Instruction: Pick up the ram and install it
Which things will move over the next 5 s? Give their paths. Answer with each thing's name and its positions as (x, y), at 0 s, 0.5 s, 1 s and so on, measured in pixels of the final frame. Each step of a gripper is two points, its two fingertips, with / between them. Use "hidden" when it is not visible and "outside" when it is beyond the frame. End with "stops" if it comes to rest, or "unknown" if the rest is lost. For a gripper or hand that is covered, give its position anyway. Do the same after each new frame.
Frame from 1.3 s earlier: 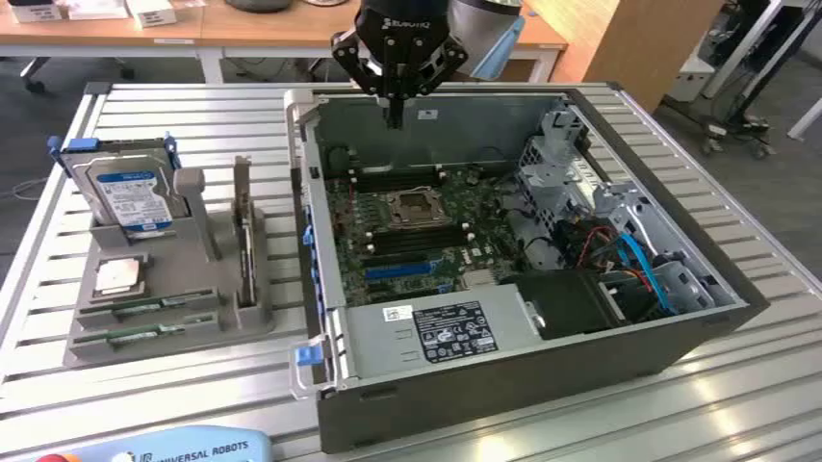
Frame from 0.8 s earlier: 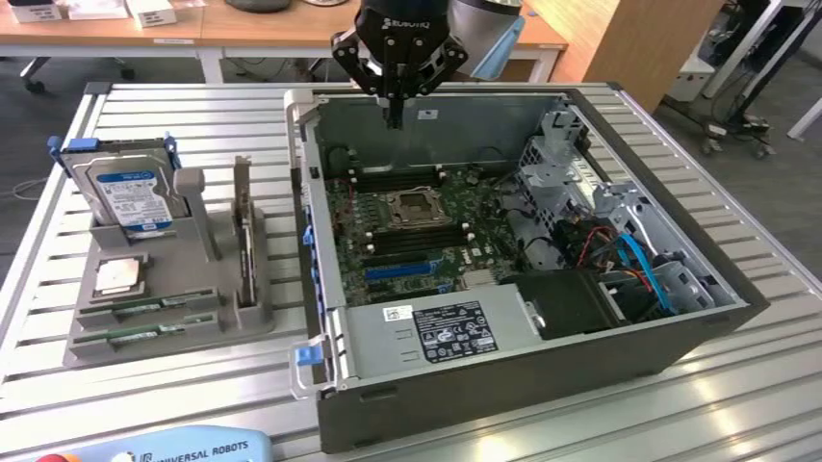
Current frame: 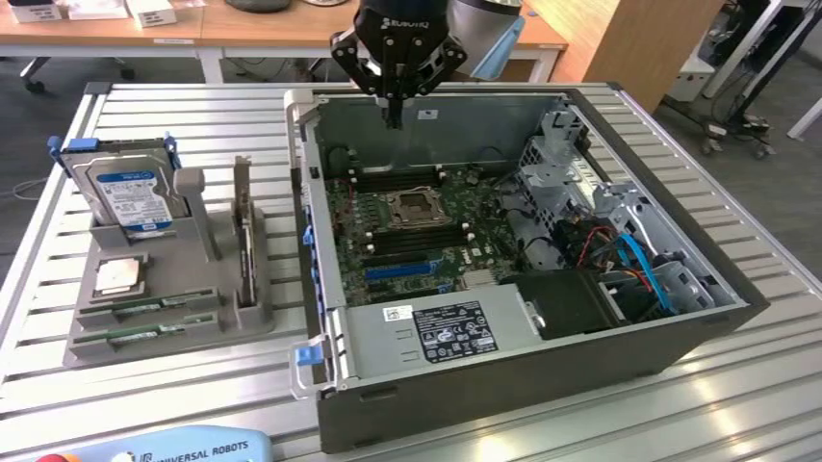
gripper: (392, 123)/(392, 123) (386, 123)/(386, 123) (376, 124)/(376, 124) (366, 124)/(366, 124) (358, 124)/(358, 124) (349, 125)/(349, 125) (341, 125)/(341, 125) (331, 126)/(331, 126) (321, 126)/(321, 126) (312, 126)/(312, 126) (304, 127)/(304, 127)

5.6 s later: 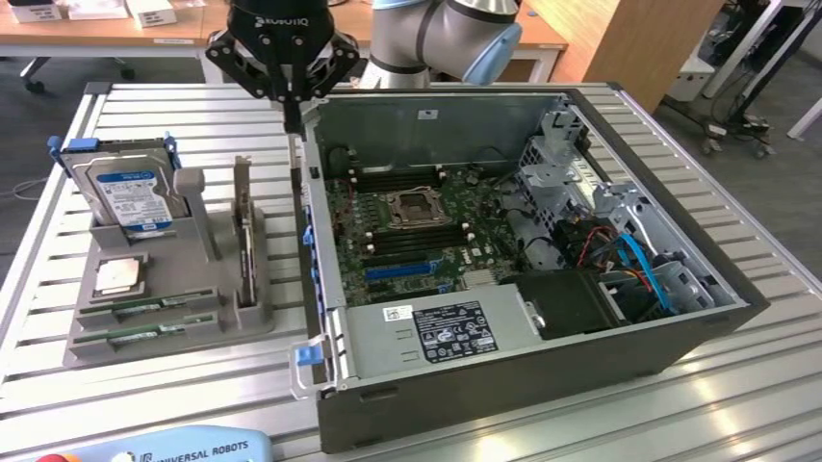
gripper: (295, 127)/(295, 127) (288, 128)/(288, 128) (280, 128)/(279, 128) (271, 128)/(271, 128) (262, 129)/(262, 129) (253, 129)/(253, 129) (244, 130)/(244, 130) (237, 130)/(236, 130) (230, 130)/(230, 130) (224, 130)/(224, 131) (219, 131)/(218, 131)

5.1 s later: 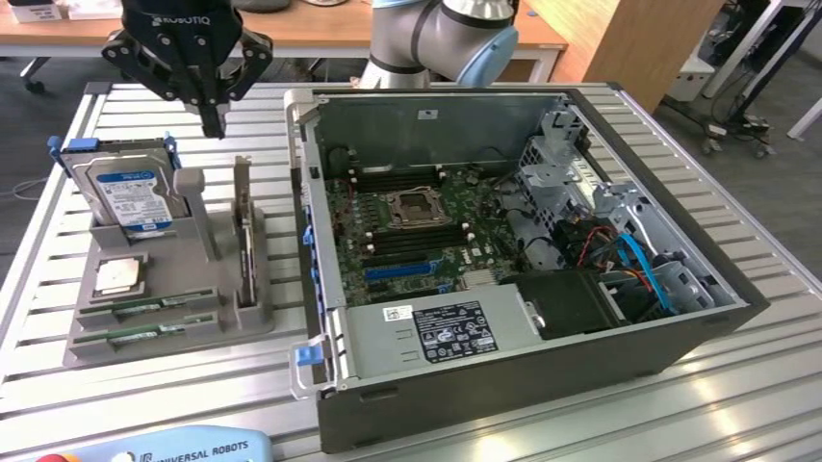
gripper: (218, 131)/(217, 131) (213, 131)/(213, 131) (209, 131)/(208, 131) (206, 131)/(206, 131) (206, 131)/(206, 131) (204, 131)/(204, 131) (200, 131)/(200, 131) (196, 131)/(196, 131) (193, 132)/(193, 132) stops

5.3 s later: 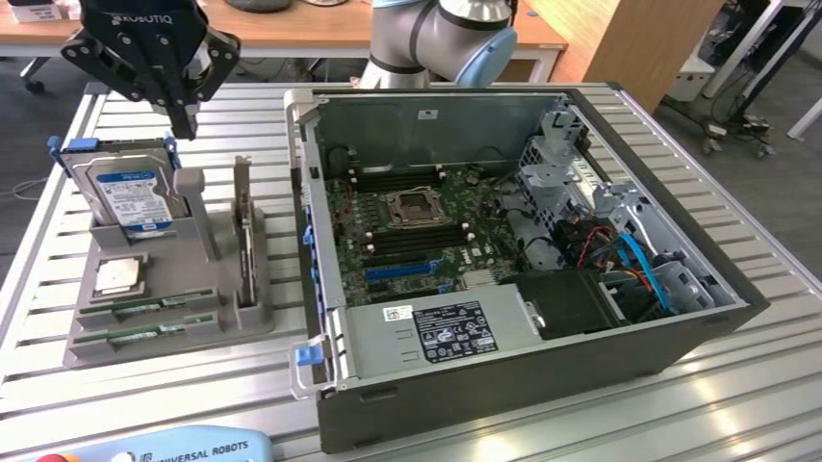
gripper: (188, 132)/(188, 132) (185, 132)/(185, 132) (184, 132)/(183, 132) (182, 132)/(182, 132) (180, 132)/(180, 132) (179, 132)/(178, 132) (177, 132)/(177, 132) (176, 132)/(176, 132) stops

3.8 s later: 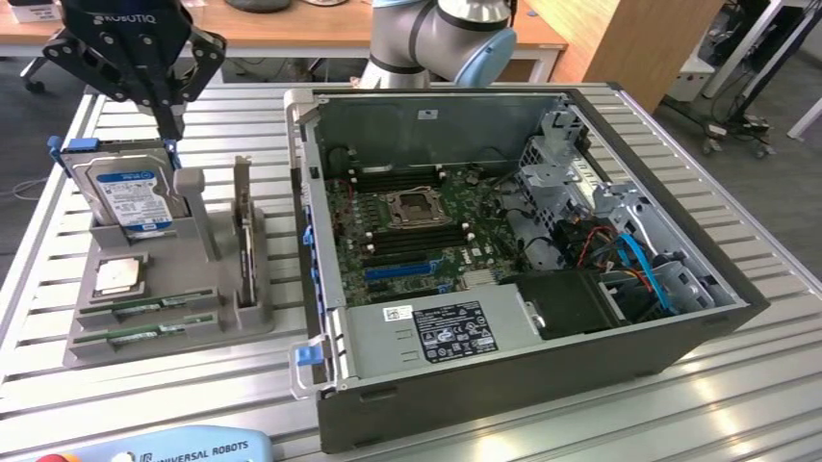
gripper: (174, 132)/(174, 132) (174, 132)/(173, 132) (171, 132)/(171, 132) (166, 132)/(166, 132) (158, 133)/(158, 133) (151, 133)/(151, 133) (143, 134)/(143, 134) (136, 134)/(136, 134) (132, 135)/(131, 135) stops

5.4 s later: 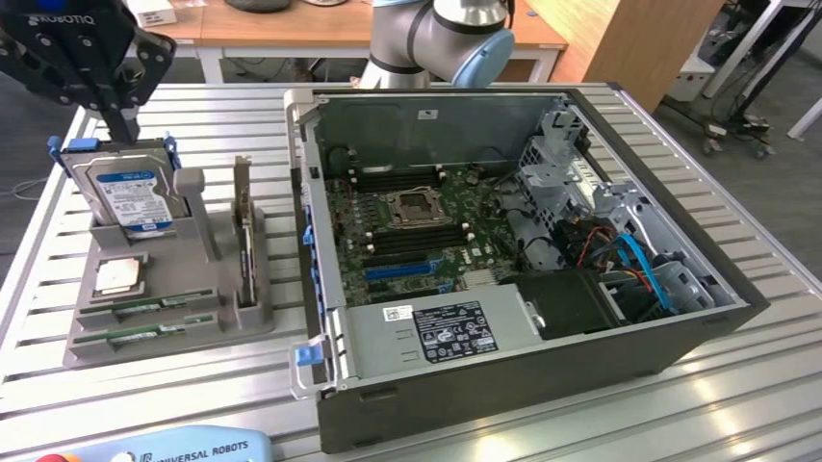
gripper: (128, 136)/(128, 136) (127, 140)/(127, 140) (126, 145)/(126, 145) (124, 150)/(124, 150) (123, 155)/(123, 155) (121, 159)/(121, 159) stops

